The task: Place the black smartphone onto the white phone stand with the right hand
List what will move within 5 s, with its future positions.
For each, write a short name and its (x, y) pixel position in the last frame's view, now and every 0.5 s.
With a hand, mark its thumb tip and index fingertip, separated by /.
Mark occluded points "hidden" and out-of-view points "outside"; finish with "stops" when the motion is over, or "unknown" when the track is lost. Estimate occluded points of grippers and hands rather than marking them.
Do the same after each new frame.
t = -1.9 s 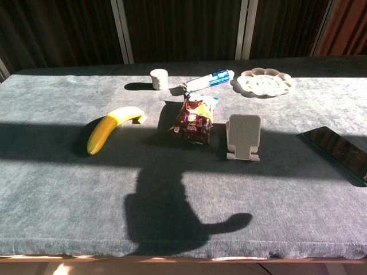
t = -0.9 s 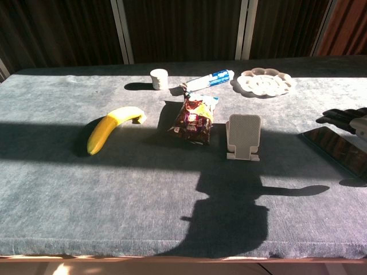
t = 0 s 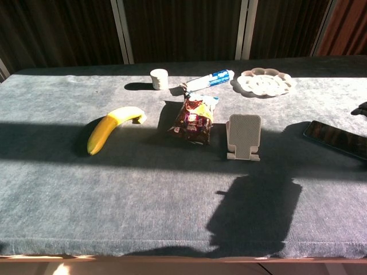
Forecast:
black smartphone: (344, 140) (340, 125) (339, 125) (339, 125) (340, 125) (340, 125) (340, 124) (339, 125) (337, 125) (336, 126) (333, 125)
right robot hand: (366, 162)/(359, 107) (366, 136)/(362, 85) (366, 135)/(351, 100) (358, 135)/(343, 105) (353, 136)/(340, 112) (352, 136)/(341, 115) (353, 136)/(342, 113) (352, 136)/(340, 115) (350, 137)/(339, 116) (349, 138)/(339, 116) (346, 136)/(335, 114)

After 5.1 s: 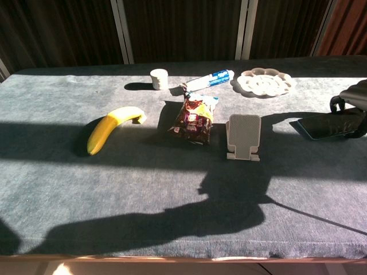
black smartphone: (333, 125) (330, 111) (323, 92) (292, 77) (264, 84) (252, 102) (247, 113) (244, 121) (246, 123) (250, 124) (251, 123)
right robot hand: (346, 136)/(334, 113) (342, 121)/(329, 94) (337, 100)/(316, 71) (312, 83)/(275, 64) (284, 88)/(243, 75) (270, 102)/(230, 96) (265, 113)/(225, 107) (262, 120)/(222, 114) (264, 122)/(225, 116) (268, 123)/(228, 116) (270, 122)/(216, 113)

